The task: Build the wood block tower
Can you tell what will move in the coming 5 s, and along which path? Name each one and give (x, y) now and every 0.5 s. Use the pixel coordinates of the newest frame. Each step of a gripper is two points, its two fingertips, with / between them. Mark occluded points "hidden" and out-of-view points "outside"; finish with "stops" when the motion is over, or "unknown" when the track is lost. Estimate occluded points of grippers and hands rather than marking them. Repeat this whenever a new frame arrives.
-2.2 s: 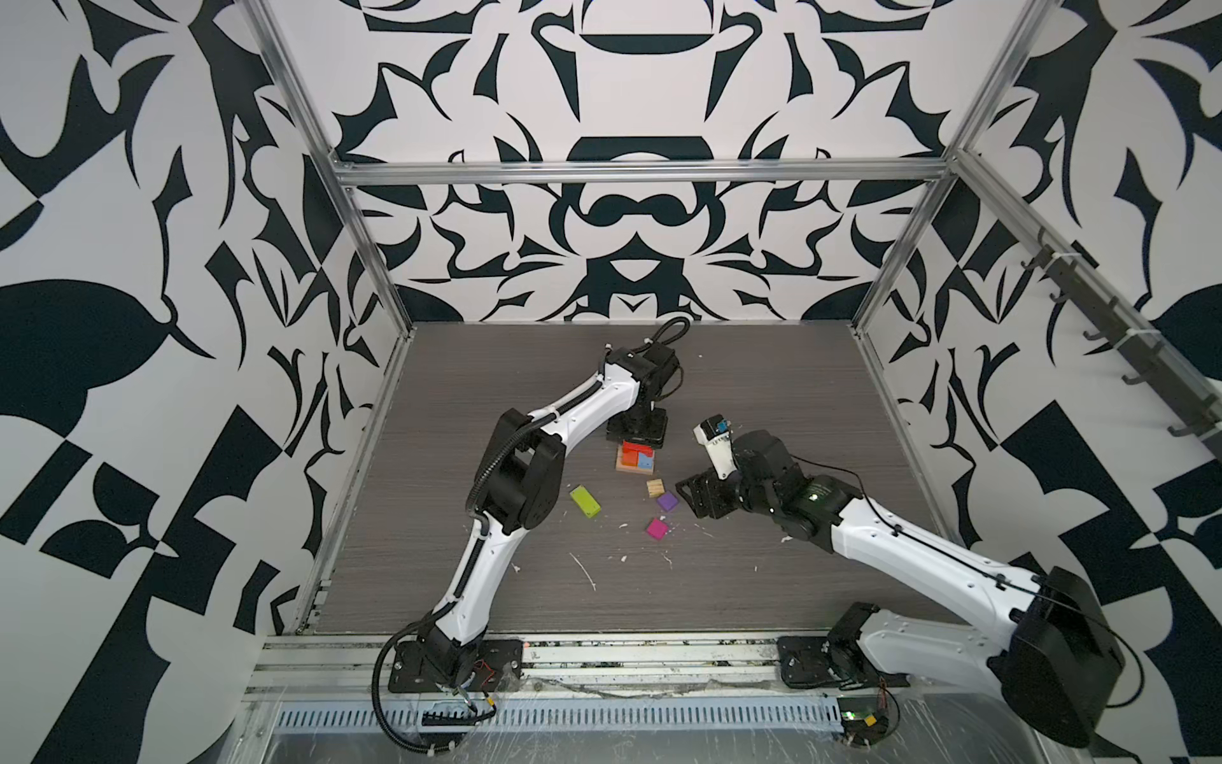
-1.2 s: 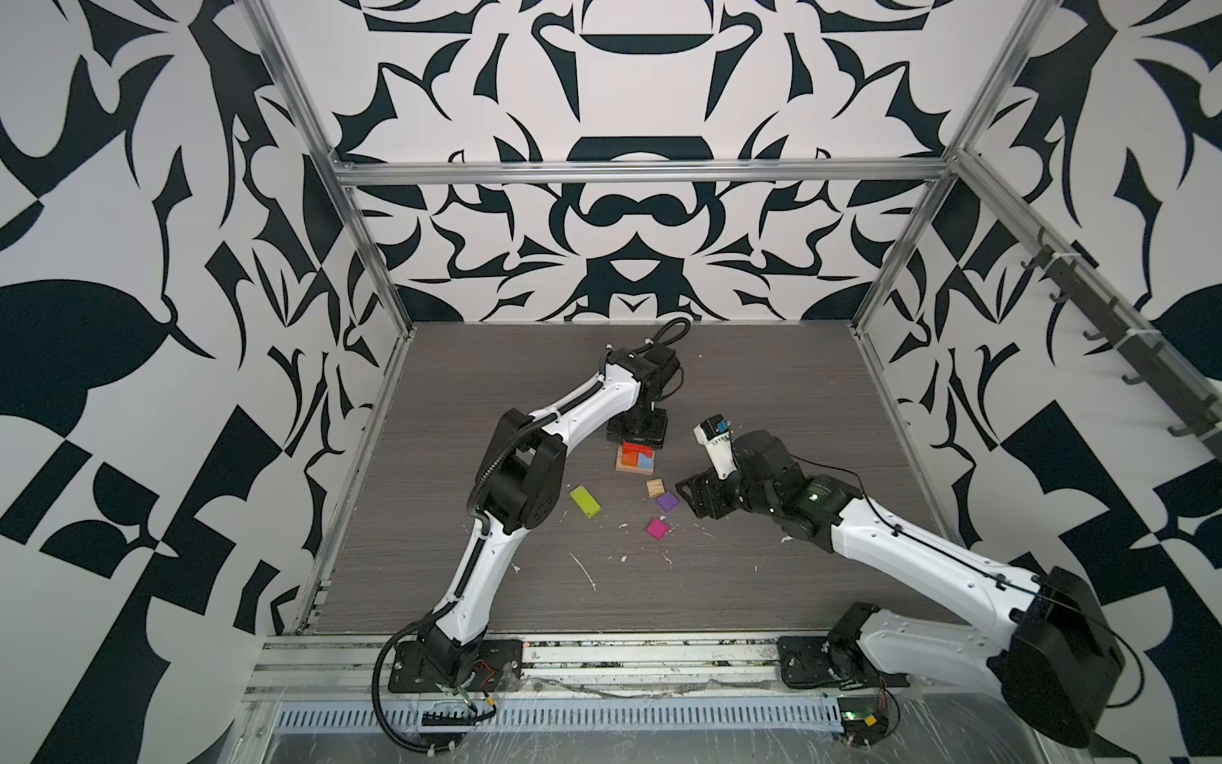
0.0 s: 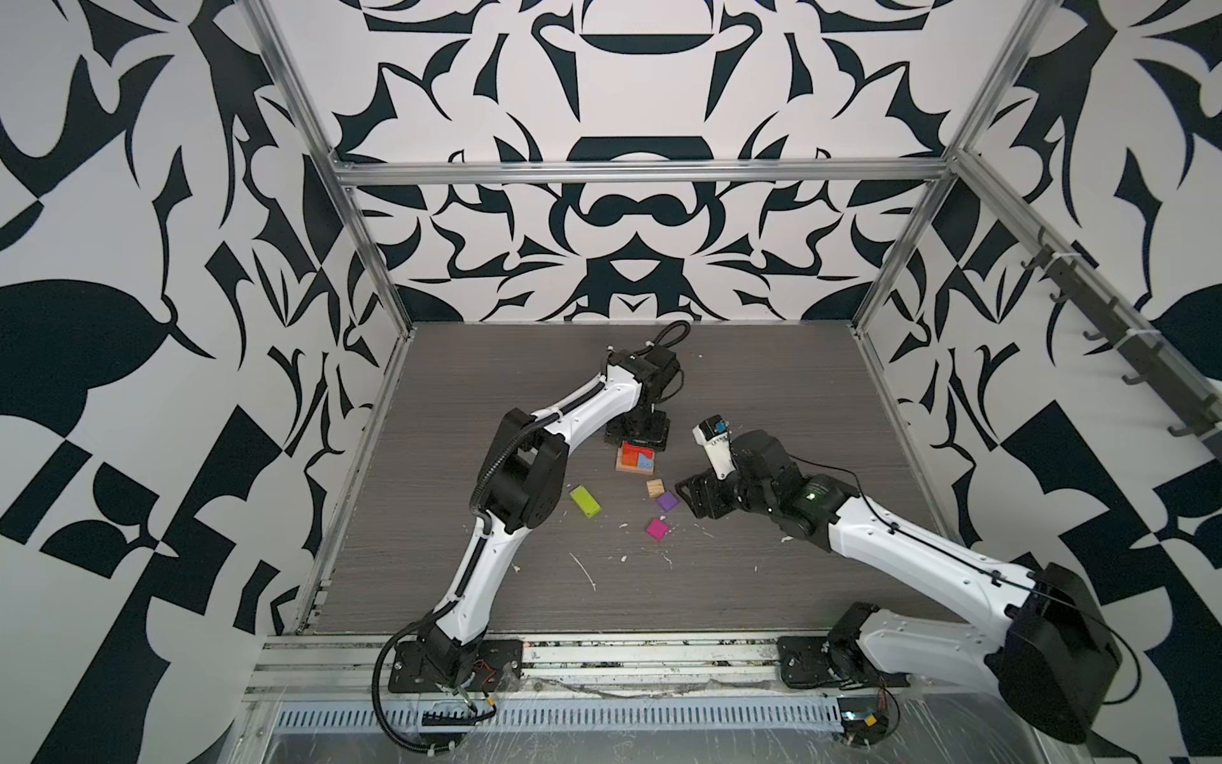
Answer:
robot's left gripper: (623, 445)/(657, 450) (621, 444)/(659, 450) (619, 441)/(664, 448) (618, 433)/(664, 441) (611, 426)/(659, 435) (587, 456)/(635, 467) (576, 496)/(625, 501) (580, 519)/(627, 518) (584, 520)/(630, 518) (593, 513)/(638, 510) (600, 506)/(646, 505)

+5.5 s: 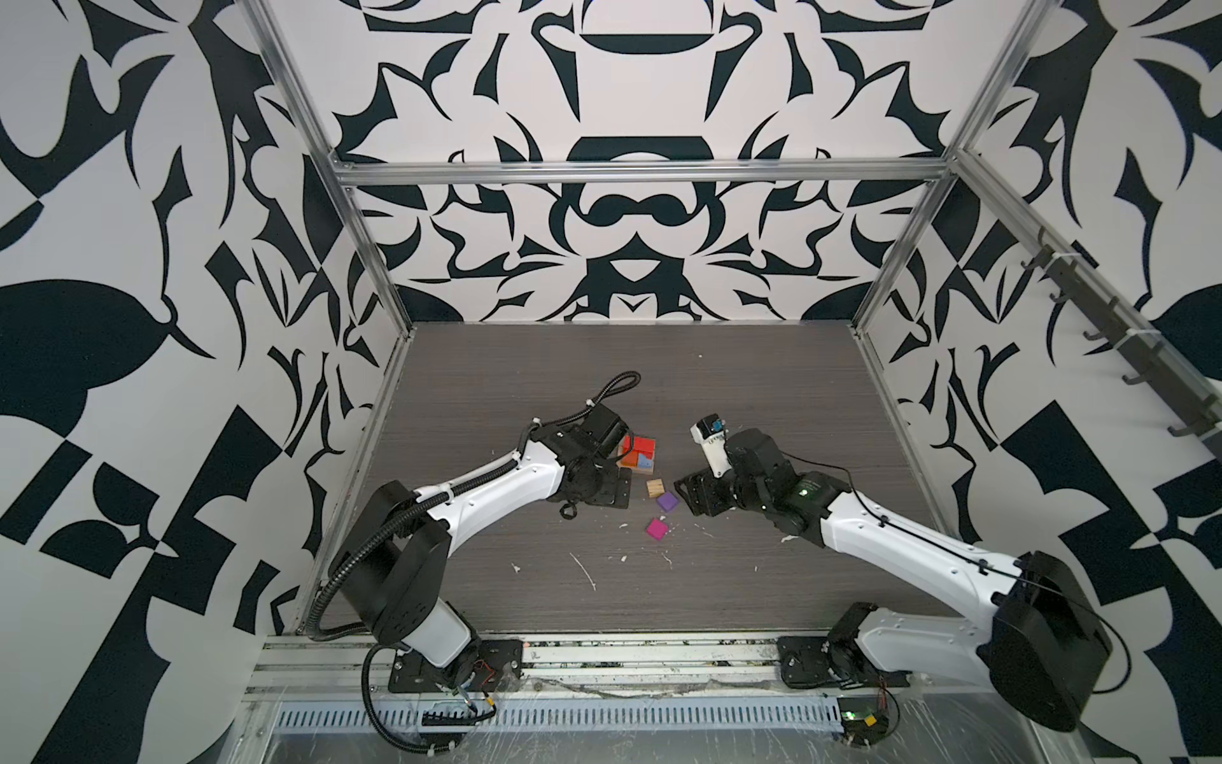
lime green rectangular block: hidden (590, 497) (590, 497) (590, 497) (590, 497) (590, 497) (590, 497) (594, 485) (603, 465) (615, 445) (627, 438)
robot's left gripper: (573, 491)/(622, 496) (563, 489)/(611, 493) (570, 485)/(614, 489) (574, 486)/(614, 490) (572, 491)/(609, 494) (574, 491)/(607, 493) (576, 491)/(606, 493) (578, 481)/(608, 483) (587, 456)/(618, 459) (601, 434)/(632, 437) (614, 430)/(644, 434)

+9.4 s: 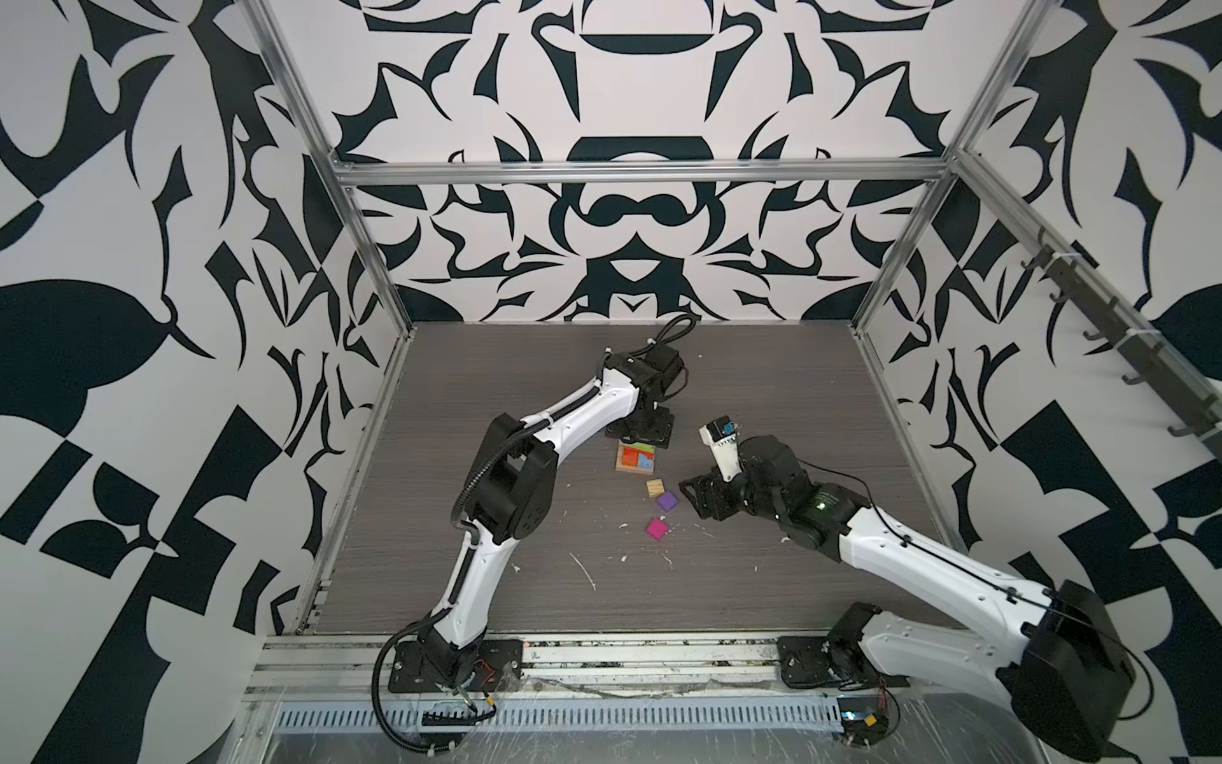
robot's left gripper: (625, 435)/(660, 443) (622, 435)/(662, 443) (622, 425)/(668, 435) (617, 414)/(664, 424) (593, 418)/(641, 426) (564, 446)/(612, 447) (555, 445)/(604, 441) stops
robot's right gripper: (680, 486)/(711, 471) (679, 488)/(711, 474) (680, 488)/(711, 474) (679, 496)/(711, 481) (666, 505)/(698, 489) (657, 505)/(688, 489) (656, 506)/(686, 492) (660, 506)/(680, 496) (661, 506)/(673, 499) (661, 502)/(673, 496) (659, 484)/(672, 480)

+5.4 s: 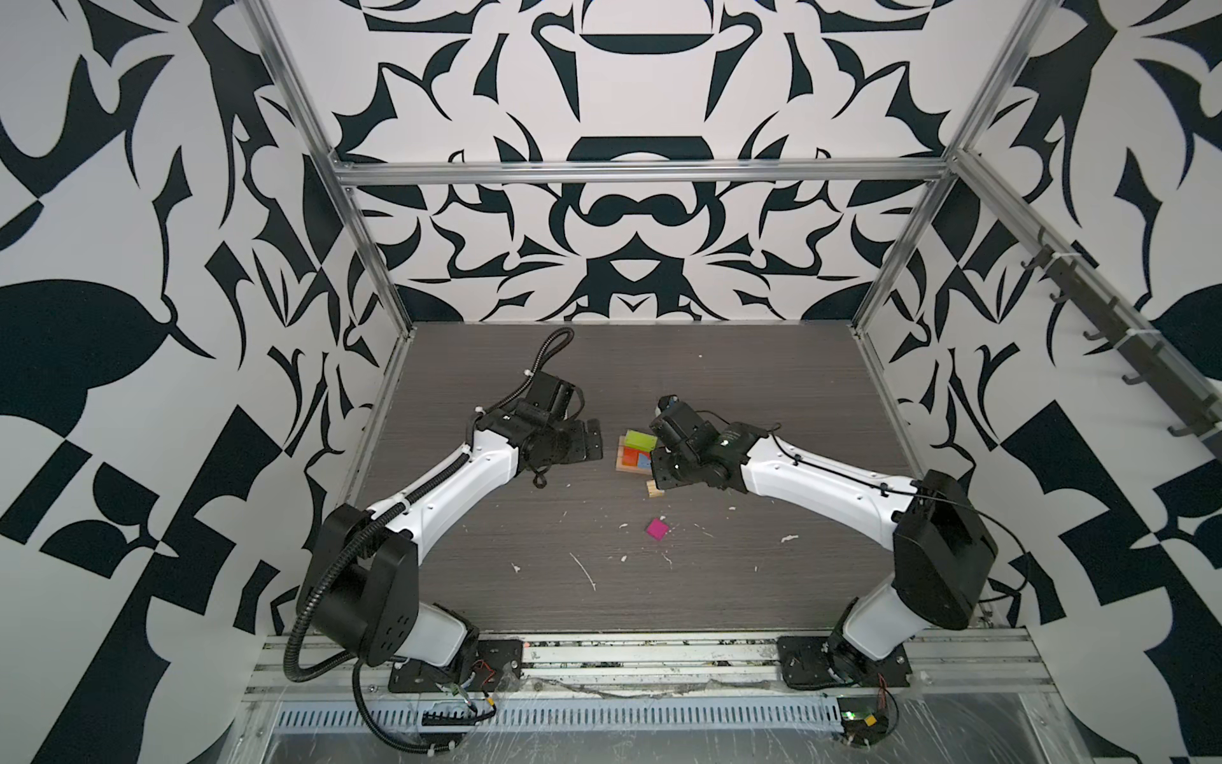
robot's right gripper: (658, 468)/(671, 465) (654, 462)/(668, 460) (643, 451)/(656, 450) (631, 444)/(645, 443) (628, 437)/(642, 437) (635, 432)/(649, 434) (635, 439)/(649, 440) (635, 438)/(649, 440) (633, 438)/(650, 441) (629, 436)/(650, 439) (628, 424)/(657, 426)

